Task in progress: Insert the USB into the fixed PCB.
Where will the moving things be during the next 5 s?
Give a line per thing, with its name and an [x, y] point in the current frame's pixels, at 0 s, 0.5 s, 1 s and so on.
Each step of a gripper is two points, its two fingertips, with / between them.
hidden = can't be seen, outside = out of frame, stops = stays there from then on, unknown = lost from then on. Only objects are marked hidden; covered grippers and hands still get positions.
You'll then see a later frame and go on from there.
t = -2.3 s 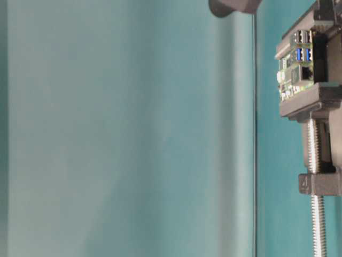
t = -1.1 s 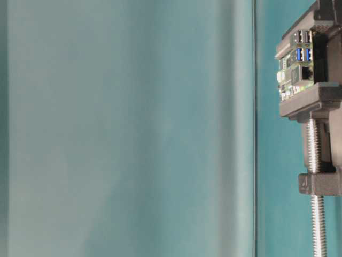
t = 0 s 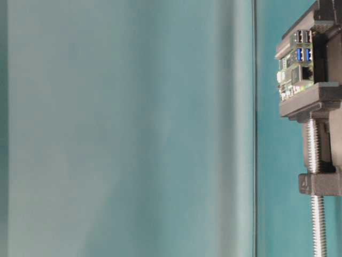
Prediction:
right gripper: outside outside outside outside outside [312, 37]/[309, 27] [309, 39]/[307, 29] [307, 41]/[305, 32] [306, 42]/[304, 32] [304, 42]/[303, 33] [303, 43]/[302, 33]

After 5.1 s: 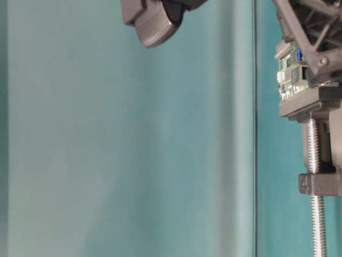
right gripper: [302, 43]/[301, 33] [302, 42]/[301, 33] [301, 42]/[300, 32] [301, 42]/[300, 32] [301, 41]/[300, 32] [301, 41]/[300, 32] [300, 42]/[299, 32] [297, 43]/[297, 34] [298, 47]/[296, 31] [299, 50]/[295, 28] [299, 49]/[293, 24]

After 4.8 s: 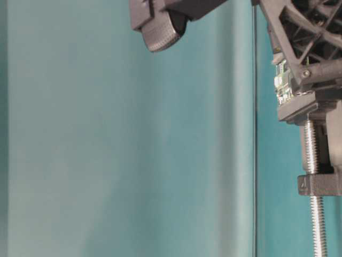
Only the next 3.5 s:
right gripper: [299, 52]/[294, 27] [298, 43]/[291, 18] [297, 33]/[287, 10] outside outside outside outside outside

